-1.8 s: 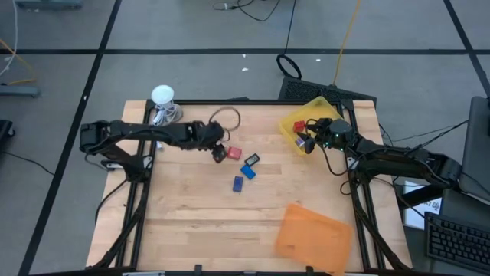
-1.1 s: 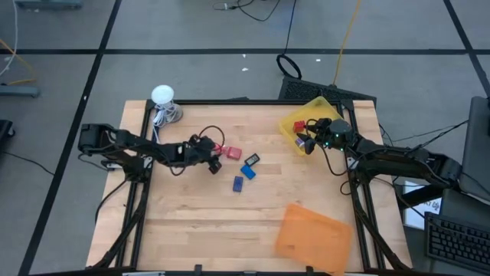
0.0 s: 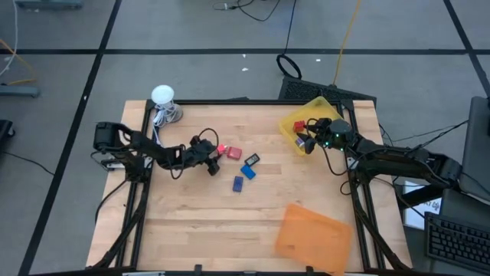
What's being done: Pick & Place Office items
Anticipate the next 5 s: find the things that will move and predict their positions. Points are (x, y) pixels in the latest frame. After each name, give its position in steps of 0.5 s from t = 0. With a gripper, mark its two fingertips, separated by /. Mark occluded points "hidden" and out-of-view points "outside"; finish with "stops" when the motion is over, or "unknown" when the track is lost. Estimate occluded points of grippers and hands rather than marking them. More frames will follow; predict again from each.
bright pink stamp: (221, 149) (221, 149) (221, 149) (221, 148) (220, 147) (224, 145) (237, 148) (260, 163) (272, 169) stops
robot's left gripper: (217, 147)/(222, 155) (218, 148)/(223, 155) (219, 149)/(222, 155) (218, 147)/(224, 155) (217, 145)/(222, 151) (220, 143)/(224, 148) (233, 146)/(235, 152) (261, 160)/(261, 168) (273, 165)/(274, 174) stops
robot's right gripper: (297, 132)/(304, 126) (297, 132)/(304, 126) (297, 132)/(304, 126) (297, 132)/(304, 126) (297, 132)/(304, 126) (295, 136)/(300, 129) (289, 154)/(289, 143) (288, 172)/(286, 157) (279, 175)/(278, 157) (274, 175)/(274, 160) (273, 172)/(273, 163)

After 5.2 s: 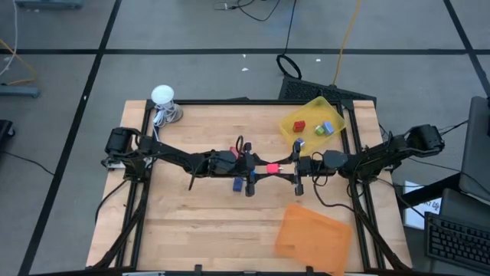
bright pink stamp: (273, 169) (280, 161) (287, 153) (297, 140) (308, 135) stops
robot's left gripper: (272, 165)/(273, 174) (265, 157)/(267, 172) (251, 149)/(254, 164) (241, 141)/(245, 154) (241, 141)/(245, 153) (241, 141)/(245, 153) (241, 141)/(245, 153) (241, 141)/(245, 153) (240, 139)/(245, 149) (233, 144)/(240, 152) (231, 141)/(238, 150)
robot's right gripper: (273, 172)/(273, 164) (276, 171)/(276, 162) (286, 155)/(287, 148) (295, 139)/(299, 133) (306, 136)/(311, 132) (310, 135)/(315, 131) (309, 135)/(315, 131) (309, 135)/(315, 131) (296, 140)/(300, 134) (291, 162)/(289, 154) (290, 160)/(289, 151)

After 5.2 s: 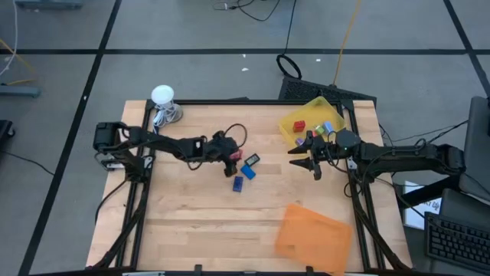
red rectangular block: (234, 153) (234, 153) (234, 153) (234, 154) (233, 157) (234, 158) (239, 163) (247, 173) (254, 182) (258, 186) (258, 186)
robot's left gripper: (237, 147)/(241, 157) (238, 140)/(243, 153) (236, 142)/(240, 157) (229, 149)/(233, 163) (233, 150)/(236, 165) (231, 153)/(233, 165) (233, 155)/(235, 165) (237, 154)/(240, 163) (252, 179)/(253, 187) (258, 183)/(257, 191) (258, 185)/(257, 193)
robot's right gripper: (290, 160)/(289, 152) (290, 162)/(289, 154) (291, 163)/(289, 155) (291, 164)/(289, 155) (291, 163)/(289, 155) (291, 163)/(289, 155) (291, 163)/(289, 155) (291, 163)/(289, 155) (284, 172)/(283, 162) (272, 188)/(271, 172) (261, 193)/(259, 178)

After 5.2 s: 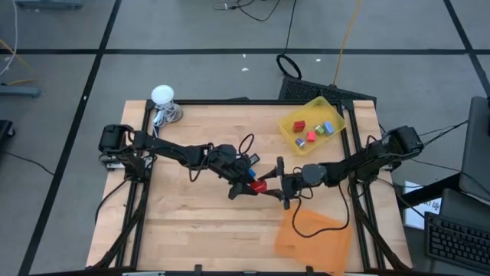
red rectangular block: (259, 186) (258, 188) (260, 188) (281, 160) (300, 133) (314, 119) (318, 118) (316, 118) stops
robot's left gripper: (258, 185)/(257, 193) (258, 184)/(257, 194) (256, 168)/(253, 178) (234, 149)/(233, 161) (216, 141)/(215, 155) (216, 139)/(216, 151) (215, 137)/(216, 149) (214, 135)/(216, 145) (214, 134)/(216, 146) (214, 135)/(216, 145) (216, 139)/(216, 150)
robot's right gripper: (261, 192)/(259, 180) (261, 190)/(260, 183) (263, 189)/(262, 182) (285, 170)/(285, 163) (300, 134)/(303, 130) (315, 122)/(320, 120) (320, 122)/(324, 120) (318, 123)/(323, 121) (318, 123)/(324, 121) (307, 126)/(312, 122) (300, 149)/(298, 143)

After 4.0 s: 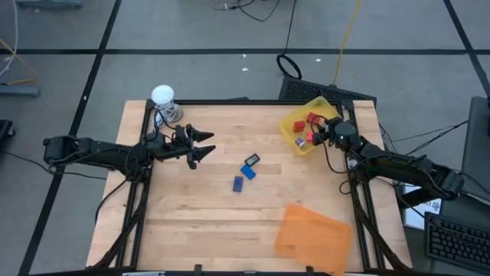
robot's left gripper: (214, 134)/(216, 146) (214, 135)/(216, 145) (216, 139)/(216, 150) (218, 165)/(216, 177) (237, 176)/(243, 185) (238, 184)/(248, 189) (226, 177)/(235, 181) (221, 176)/(228, 180) (220, 173)/(231, 181) (220, 175)/(229, 182) (226, 173)/(231, 178)
robot's right gripper: (318, 123)/(324, 121) (307, 126)/(312, 122) (300, 149)/(298, 143) (302, 157)/(299, 149) stops

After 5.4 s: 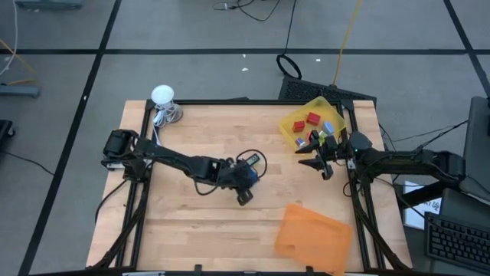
dark blue rectangular block: (252, 179) (266, 191) (266, 191) (266, 191) (266, 194) (275, 199) (290, 214) (294, 223) stops
robot's left gripper: (248, 178)/(251, 185) (266, 189)/(267, 197) (265, 188)/(267, 195) (265, 189)/(267, 196) (264, 186)/(266, 198) (251, 162)/(256, 178) (244, 164)/(247, 179) (234, 163)/(234, 177) (234, 162)/(235, 176) (235, 162)/(235, 176) (237, 173)/(242, 185)
robot's right gripper: (299, 159)/(296, 151) (287, 177)/(286, 166) (271, 192)/(269, 180) (270, 189)/(269, 184) (270, 193)/(269, 190) (277, 191)/(276, 188) (299, 215)/(297, 213) (297, 218)/(296, 215) (297, 219)/(295, 215) (300, 227)/(296, 221) (295, 221)/(291, 214)

